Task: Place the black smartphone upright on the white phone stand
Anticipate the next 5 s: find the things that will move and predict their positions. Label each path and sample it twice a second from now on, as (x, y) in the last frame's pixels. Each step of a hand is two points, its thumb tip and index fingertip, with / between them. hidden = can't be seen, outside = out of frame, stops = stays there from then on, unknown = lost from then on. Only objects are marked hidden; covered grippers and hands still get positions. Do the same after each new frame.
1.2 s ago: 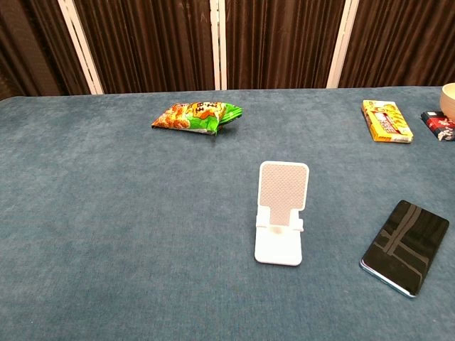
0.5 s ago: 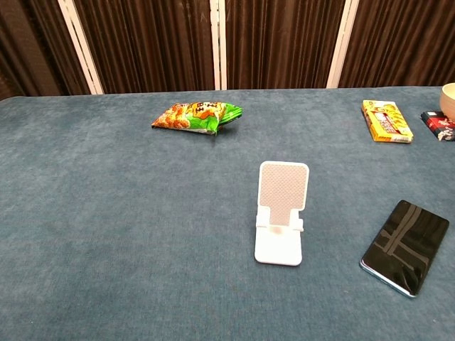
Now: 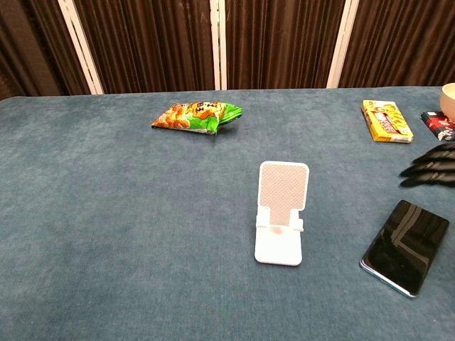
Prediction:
black smartphone: (405, 247) (405, 247) (405, 247) (409, 242) (419, 193) (408, 131) (354, 113) (312, 129) (297, 145) (291, 160) (291, 168)
white robot hand with black fingers: (454, 217)/(400, 185) (452, 253)/(361, 220) (445, 260)/(355, 232) (443, 249)/(370, 227) (449, 200)/(387, 180) (435, 141)/(375, 123) (378, 129)/(316, 117) (334, 153)/(269, 147) (319, 171)/(254, 166) (314, 187)/(249, 183) (314, 195)/(250, 191)

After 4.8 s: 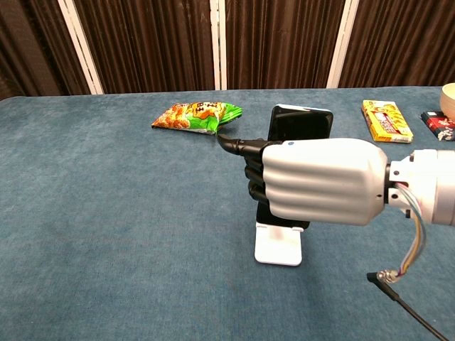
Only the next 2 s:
white robot hand with black fingers: (315, 194)/(250, 190) (316, 197)/(248, 191) (330, 189)/(249, 173) (363, 141)/(283, 118) outside

